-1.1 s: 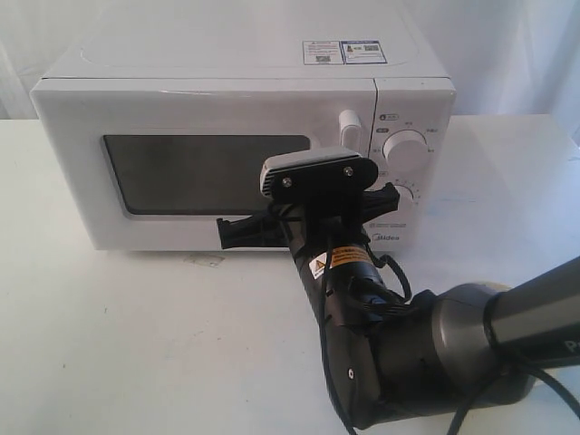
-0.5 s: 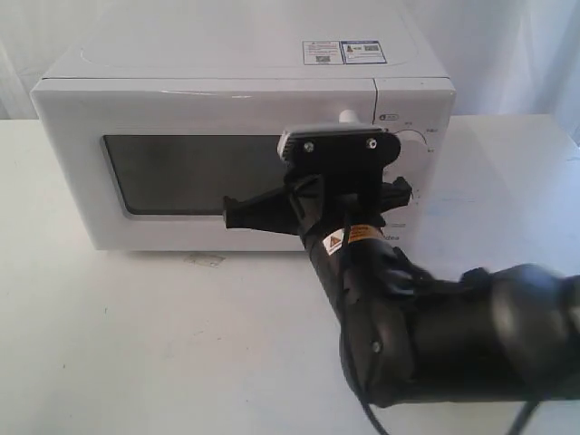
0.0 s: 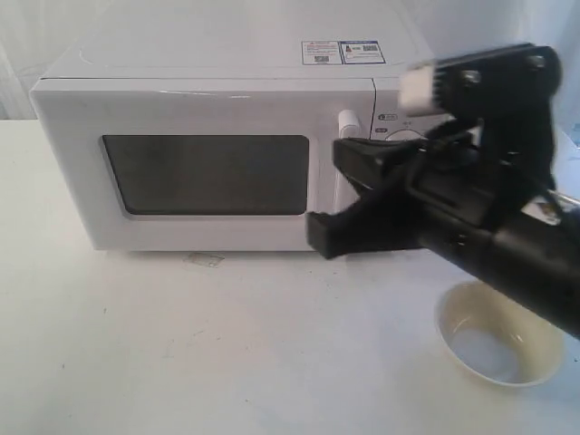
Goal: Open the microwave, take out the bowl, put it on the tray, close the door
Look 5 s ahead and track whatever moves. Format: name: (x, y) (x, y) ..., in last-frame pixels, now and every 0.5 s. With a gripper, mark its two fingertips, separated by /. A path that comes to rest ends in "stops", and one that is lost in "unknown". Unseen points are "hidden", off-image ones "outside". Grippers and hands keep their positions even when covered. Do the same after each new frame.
black robot gripper: (314, 232)/(339, 152) (538, 316)/(534, 223) outside outside outside outside outside outside outside outside outside

